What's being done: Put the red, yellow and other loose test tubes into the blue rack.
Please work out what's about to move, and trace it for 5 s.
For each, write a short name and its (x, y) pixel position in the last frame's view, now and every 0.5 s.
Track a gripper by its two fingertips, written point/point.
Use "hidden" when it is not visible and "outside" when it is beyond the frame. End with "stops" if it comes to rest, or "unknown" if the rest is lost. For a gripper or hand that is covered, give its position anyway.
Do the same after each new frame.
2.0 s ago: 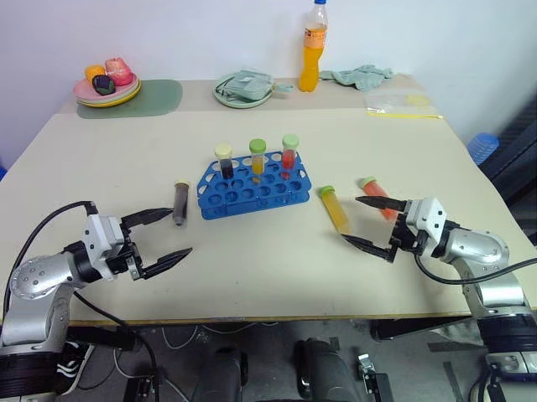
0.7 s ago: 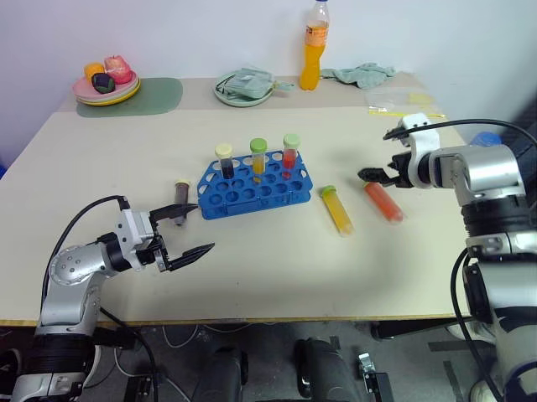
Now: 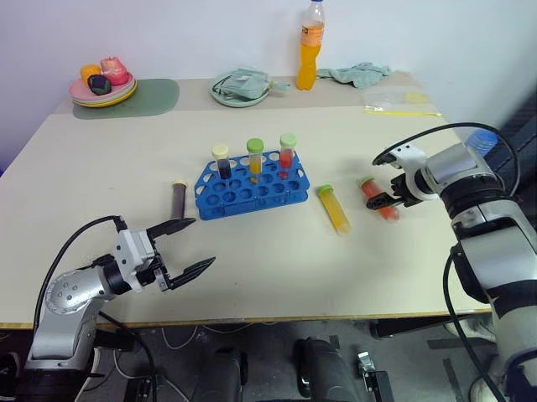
red test tube with light green cap: (378, 199) (375, 200) (357, 191) (327, 173) (298, 156) (294, 166) (292, 171) (291, 176) (294, 175) stops
left gripper: (196, 219)/(216, 257) (194, 217)/(215, 255) (192, 212)/(211, 249) (186, 208)/(206, 246) (181, 205)/(201, 243) (180, 205)/(200, 243) (178, 206)/(199, 243) (176, 206)/(197, 244) (180, 206)/(201, 245) (189, 202)/(210, 240) (187, 199)/(209, 237)
right gripper: (377, 197)/(367, 205) (373, 193)/(363, 200) (357, 182)/(345, 188) (331, 164)/(316, 169) (306, 147)/(288, 151) (305, 149)/(283, 157) (307, 146)/(280, 159) (310, 144)/(278, 161) (359, 166)/(330, 187) (326, 195)/(320, 199) (325, 193)/(319, 199)

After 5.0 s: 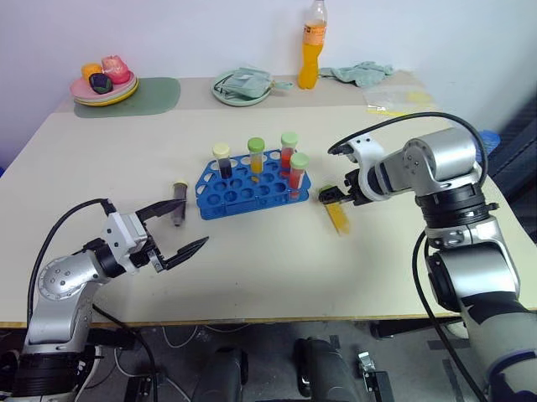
yellow test tube with green cap: (334, 209) (334, 209) (341, 191) (352, 162) (288, 152) (255, 159) (252, 165) (253, 171) (256, 180) stops
left gripper: (187, 199)/(209, 237) (185, 204)/(210, 241) (185, 205)/(211, 242) (185, 205)/(211, 242) (183, 197)/(207, 234) (182, 195)/(205, 232) (179, 196)/(203, 233) (178, 197)/(203, 235) (179, 199)/(204, 237) (170, 203)/(191, 234) (167, 194)/(168, 203)
right gripper: (325, 193)/(319, 199) (330, 201)/(317, 208) (339, 187)/(326, 193) (351, 159)/(342, 163) (293, 146)/(276, 154) (262, 150)/(245, 160) (258, 158)/(242, 167) (260, 162)/(240, 173) (265, 162)/(237, 184) (293, 187)/(268, 214) (299, 186)/(285, 224)

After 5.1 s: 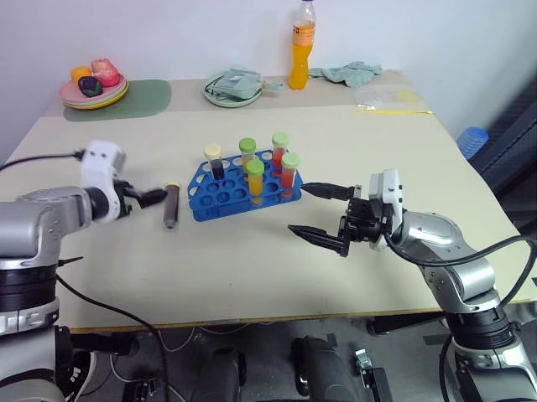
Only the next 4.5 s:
red test tube with light green cap: (289, 175) (296, 176) (297, 176) (295, 176) (299, 176) stops
yellow test tube with green cap: (256, 182) (263, 182) (264, 182) (262, 182) (265, 181) stops
dark test tube with cream cap: (171, 205) (170, 203) (171, 203) (166, 203) (177, 181) (189, 159) (214, 163) (235, 173) (236, 178) (233, 185)
left gripper: (167, 192)/(164, 197) (180, 197)/(178, 202) (180, 191)/(176, 195) (175, 199)/(168, 199) (179, 175)/(183, 178) (183, 152)/(198, 158) (206, 155)/(225, 162) (226, 167)/(243, 173) (221, 173)/(241, 182) (192, 179)/(222, 206)
right gripper: (300, 186)/(288, 226) (299, 207)/(293, 252) (302, 217)/(299, 263) (300, 220)/(298, 268) (304, 217)/(300, 263) (308, 215)/(303, 258) (313, 209)/(303, 249) (316, 205)/(304, 244) (320, 204)/(307, 242) (333, 212)/(322, 250)

